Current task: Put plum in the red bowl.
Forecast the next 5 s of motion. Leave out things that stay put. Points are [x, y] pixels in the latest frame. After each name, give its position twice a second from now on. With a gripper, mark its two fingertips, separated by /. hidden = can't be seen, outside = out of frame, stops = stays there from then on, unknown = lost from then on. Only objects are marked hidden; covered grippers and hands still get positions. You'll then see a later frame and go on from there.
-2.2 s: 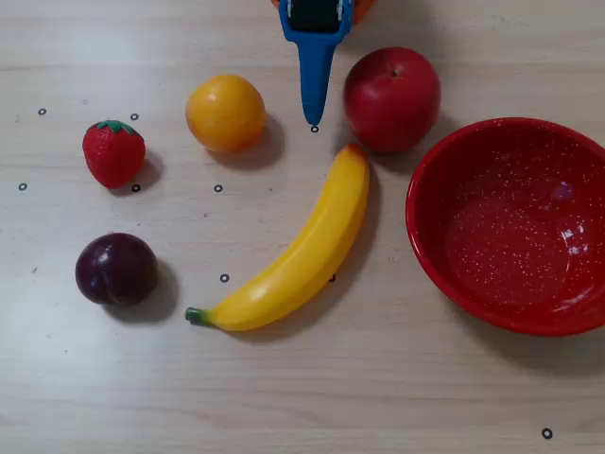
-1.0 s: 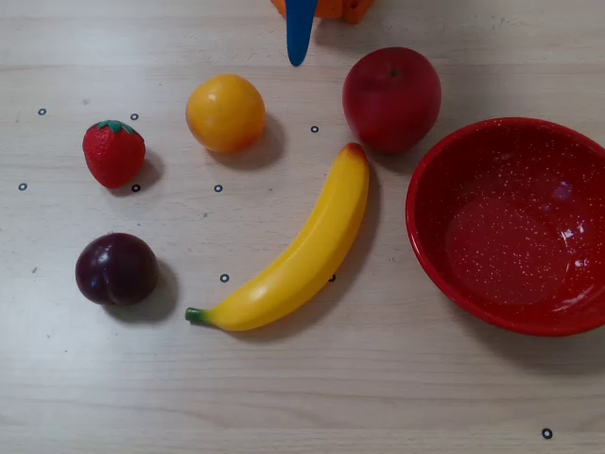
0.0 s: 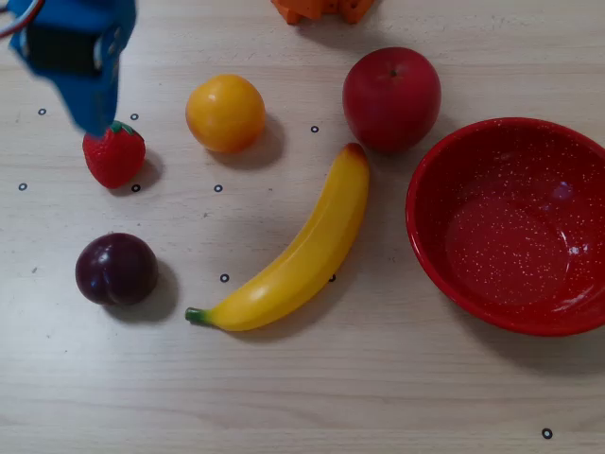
dark purple plum: [116, 270] [116, 270] [116, 270] [116, 270] [116, 270] [116, 270] [116, 270] [116, 269] [117, 267] [122, 248] [147, 178]
blue robot gripper: [95, 135]/[113, 106] [60, 270]/[96, 172] [81, 315]/[111, 206] [97, 332]/[122, 223] [111, 339]/[131, 229] [107, 345]/[129, 231] [105, 346]/[128, 233] [111, 335]/[128, 233] [116, 324]/[128, 232] [122, 305]/[132, 220] [137, 239]/[156, 162]

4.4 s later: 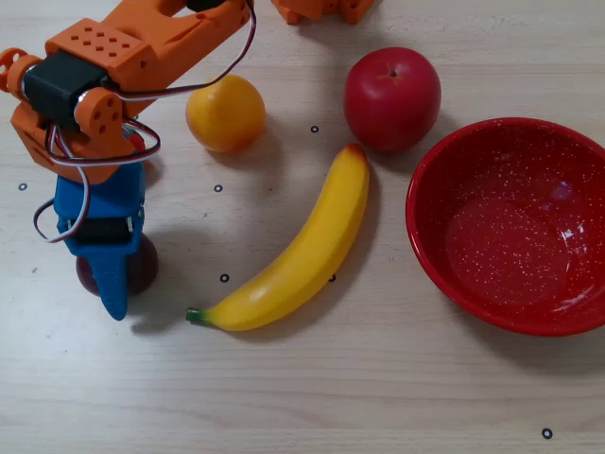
dark purple plum: [117, 262] [142, 192] [166, 122] [290, 124] [438, 143] [522, 171] [510, 211] [530, 238] [509, 234] [477, 223] [475, 223]
blue robot gripper: [119, 319]/[128, 232] [134, 252]/[151, 174] [148, 185]/[175, 116] [294, 183]/[285, 120] [472, 196]/[418, 141] [574, 221]/[491, 162] [564, 264]/[475, 185] [555, 178]/[501, 133] [451, 122]/[425, 95] [322, 82]/[321, 64] [303, 132]/[305, 102]

